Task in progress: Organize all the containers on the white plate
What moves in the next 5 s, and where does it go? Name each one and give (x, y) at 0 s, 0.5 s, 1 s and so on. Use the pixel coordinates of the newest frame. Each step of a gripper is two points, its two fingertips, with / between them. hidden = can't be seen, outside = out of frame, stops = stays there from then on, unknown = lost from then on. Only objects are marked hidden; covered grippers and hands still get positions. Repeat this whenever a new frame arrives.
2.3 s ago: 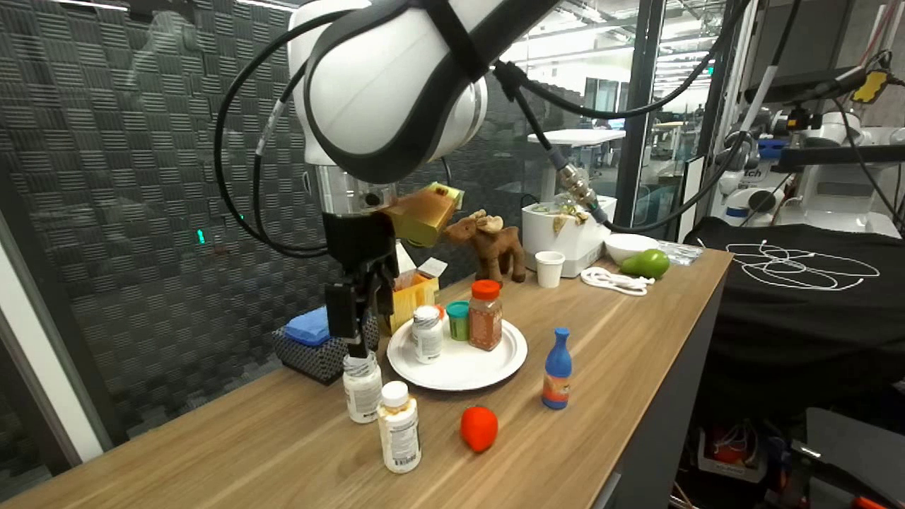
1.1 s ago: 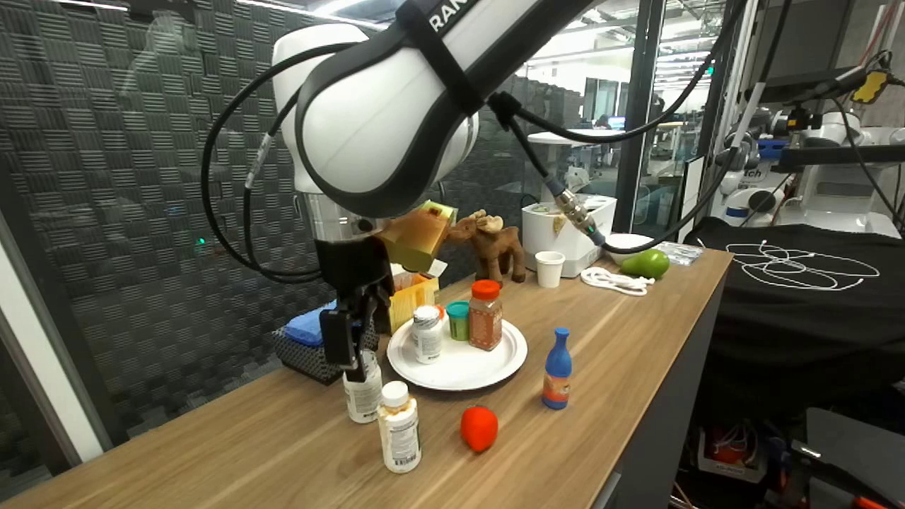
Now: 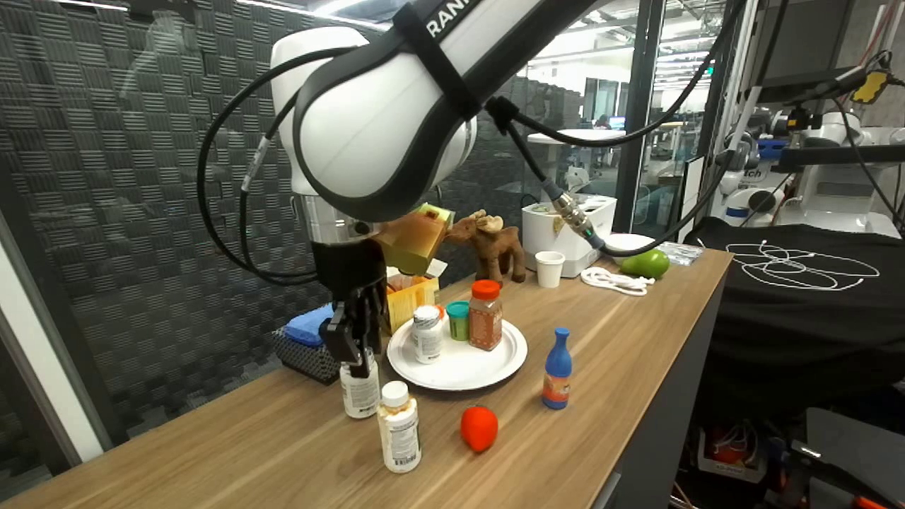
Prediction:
white pill bottle: (359, 383) (356, 322) (395, 276) (448, 287) (472, 305) (472, 319) (467, 326) (459, 327) (452, 329) stops
gripper: (373, 353)/(362, 374) (365, 290)/(352, 307) (411, 245)/(399, 260) (473, 256)/(464, 272) (488, 284)/(480, 300) (490, 301)/(481, 316) (479, 303)/(471, 319) (472, 306)/(463, 321) (464, 310)/(456, 326) (459, 289)/(444, 322) (437, 237)/(417, 267)

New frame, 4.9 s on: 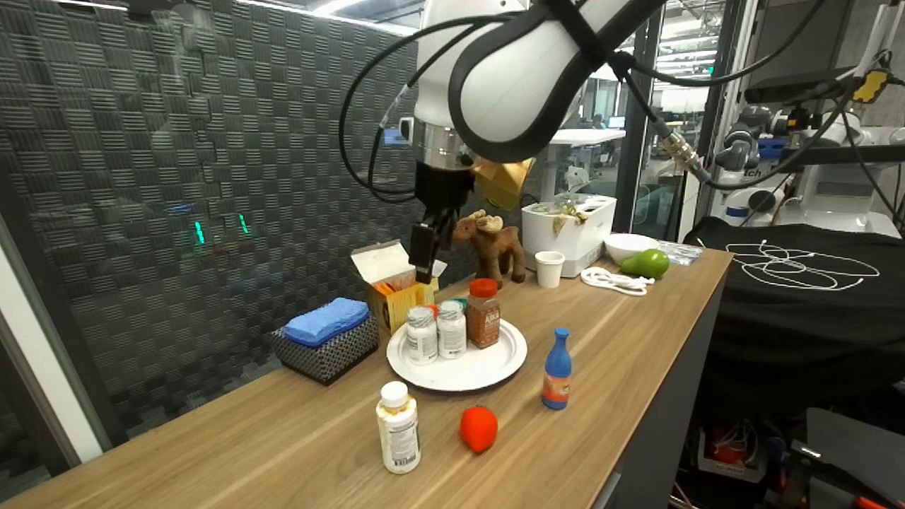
tall cream supplement bottle: (399, 428) (399, 428) (399, 428) (399, 428) (399, 428) (399, 428) (399, 428) (394, 426) (387, 374) (407, 333) (446, 317)
gripper: (443, 251)/(425, 282) (437, 239)/(414, 271) (419, 301)/(395, 350) (420, 349)/(398, 407) (411, 358)/(390, 415) (416, 365)/(398, 418) (411, 377)/(397, 420) (400, 391)/(394, 409) (389, 360)/(381, 375) (414, 291)/(407, 302) (465, 292)/(459, 302)

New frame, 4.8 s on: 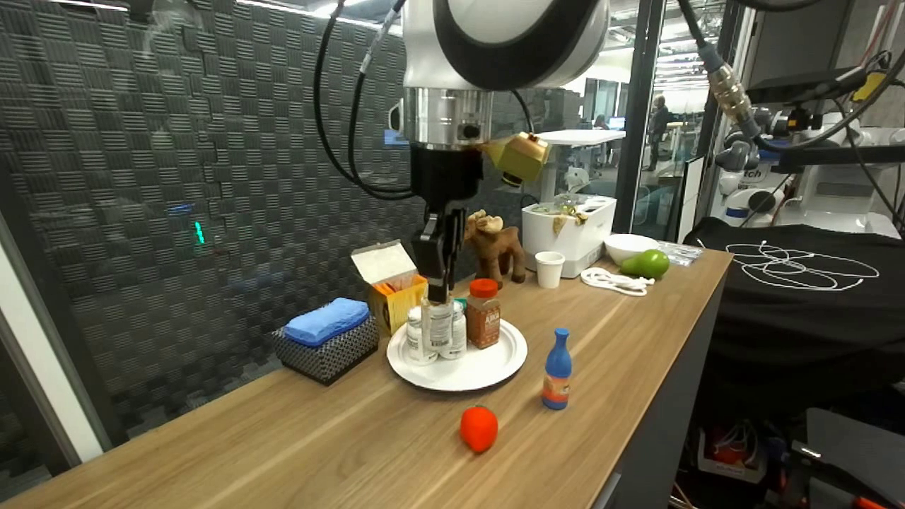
tall cream supplement bottle: (437, 315) (459, 321) (481, 326) (489, 331) (489, 334) (489, 335) (489, 335) (489, 335) (489, 335) hidden hidden
gripper: (446, 288)/(439, 299) (486, 296)/(481, 306) (498, 302)/(492, 312) (497, 305)/(490, 314) (499, 314)/(491, 323) (504, 305)/(485, 324) (513, 274)/(488, 299) (545, 288)/(521, 317) (525, 334)/(509, 382) (517, 382)/(512, 440) (494, 383)/(491, 438)

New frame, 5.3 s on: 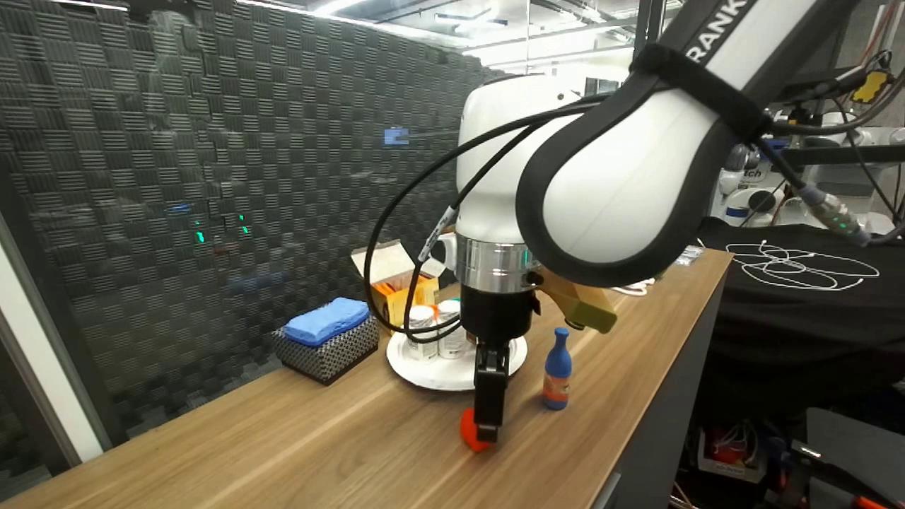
red toy strawberry: (479, 428) (476, 425) (464, 418) (455, 415) (454, 414) (453, 413) (452, 414) (452, 415) (452, 416) (452, 411) (451, 401)
gripper: (490, 385)/(487, 438) (485, 401)/(483, 434) (472, 396)/(470, 417) (471, 398)/(471, 402) (472, 390)/(470, 424) (461, 387)/(460, 439) (461, 397)/(459, 449) (460, 393)/(458, 444) (447, 389)/(447, 440) (444, 387)/(445, 425) (447, 383)/(449, 416)

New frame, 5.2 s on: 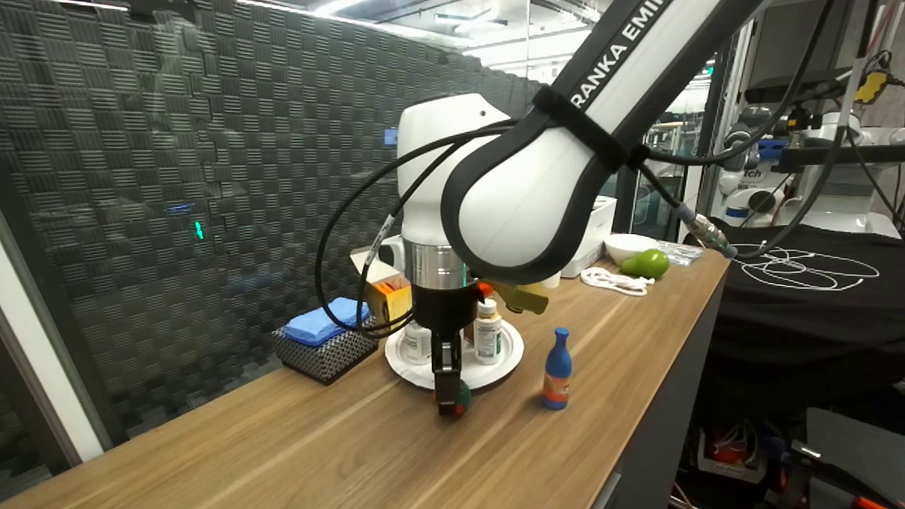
red toy strawberry: (451, 397) (440, 390) (433, 372) (437, 364) (442, 361) (468, 363) stops
gripper: (446, 387)/(447, 412) (431, 381)/(432, 407) (428, 362)/(428, 386) (431, 354)/(431, 377) (421, 339)/(421, 375) (430, 309)/(425, 353) (498, 277)/(481, 316) (582, 291)/(556, 328) (605, 315)/(575, 346) (591, 314)/(559, 341) (583, 333)/(560, 354)

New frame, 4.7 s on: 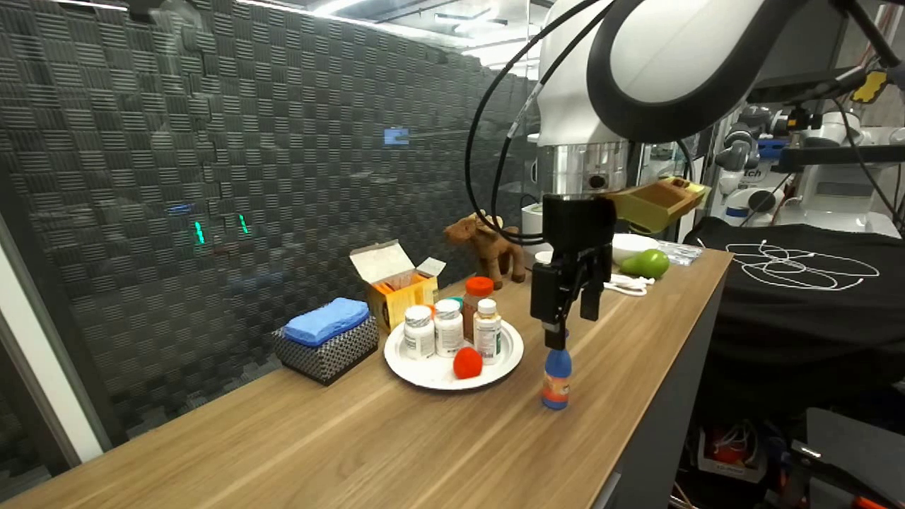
blue toy bottle: (557, 372) (557, 371) (552, 362) (515, 327) (481, 323) (450, 327) (439, 332) (444, 337) (444, 340) stops
gripper: (588, 320)/(557, 347) (576, 342)/(562, 355) (566, 337)/(560, 344) (532, 303)/(526, 310) (483, 280)/(477, 287) (460, 302)/(455, 309) (449, 305)/(445, 312) (454, 310)/(450, 318) (455, 313)/(451, 321) (459, 314)/(452, 328) (462, 295)/(446, 327)

